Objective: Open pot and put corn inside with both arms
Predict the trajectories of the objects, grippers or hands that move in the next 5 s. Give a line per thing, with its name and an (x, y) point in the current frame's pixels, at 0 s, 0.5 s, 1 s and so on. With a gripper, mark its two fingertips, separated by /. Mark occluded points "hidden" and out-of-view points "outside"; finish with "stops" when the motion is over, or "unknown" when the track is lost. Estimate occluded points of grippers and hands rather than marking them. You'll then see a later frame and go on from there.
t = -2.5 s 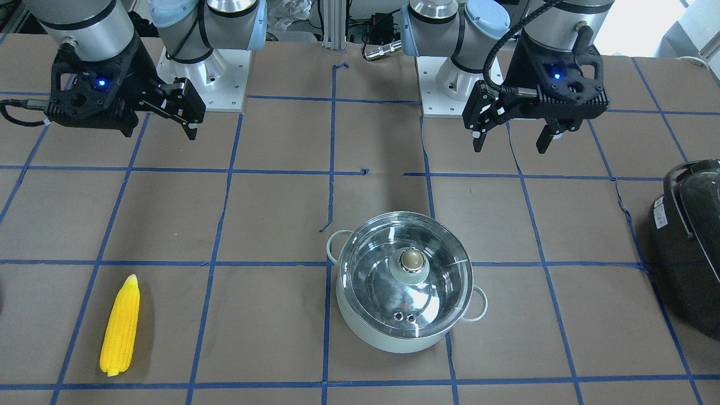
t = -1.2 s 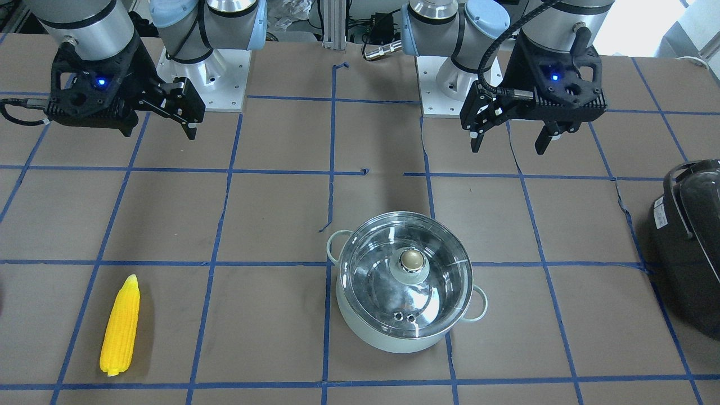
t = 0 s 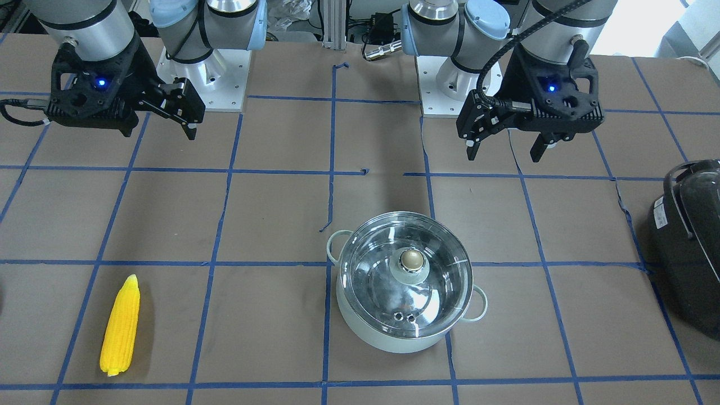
glass pot lid: (406, 272) (406, 272) (406, 272) (406, 272) (406, 272) (409, 270) (427, 264) (487, 259) (584, 264) (577, 271) (569, 277)
robot's left gripper: (529, 160)/(471, 159) (507, 188)/(450, 188) (454, 242)/(401, 241) (438, 264)/(387, 263) (433, 267)/(387, 266) (424, 266)/(397, 266) (441, 253)/(413, 253) (543, 247)/(515, 248) (602, 256)/(577, 257) (591, 274)/(568, 274) (584, 280)/(562, 280)
robot's right gripper: (192, 136)/(133, 132) (192, 136)/(132, 133) (192, 136)/(133, 133) (192, 136)/(133, 133) (181, 142)/(122, 138) (155, 155)/(97, 147) (112, 223)/(55, 217) (129, 276)/(77, 274) (145, 307)/(97, 308) (149, 319)/(105, 322) (133, 325)/(112, 326)

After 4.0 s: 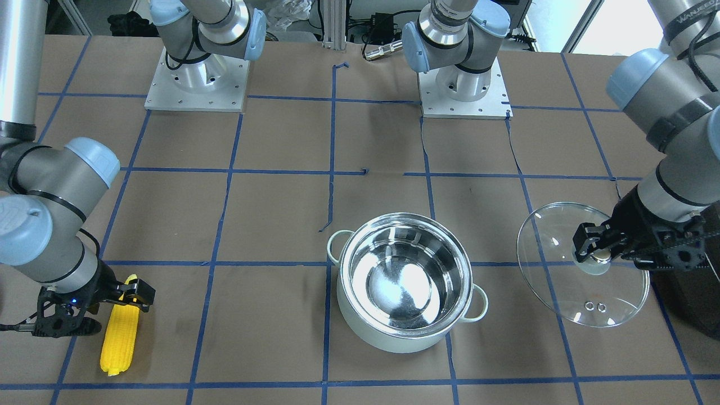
yellow corn cob: (120, 325) (118, 329) (115, 332) (144, 330) (269, 309) (361, 293) (379, 289) (395, 285) stops
glass pot lid: (584, 264) (577, 271) (569, 277) (563, 283) (559, 284) stops
robot's left gripper: (602, 256)/(577, 257) (591, 274)/(568, 274) (584, 280)/(562, 280) (578, 280)/(557, 280) (580, 278)/(552, 278) (588, 277)/(556, 277) (604, 256)/(565, 256) (626, 212)/(583, 212) (615, 178)/(566, 175) (558, 153)/(506, 146) (542, 144)/(490, 139)
robot's right gripper: (145, 307)/(97, 308) (149, 319)/(105, 322) (133, 325)/(112, 326) (164, 332)/(140, 332) (299, 306)/(279, 305) (380, 282)/(363, 281) (401, 274)/(385, 272) (411, 271)/(381, 269) (419, 266)/(369, 263) (340, 265)/(283, 263) (243, 212)/(183, 205)

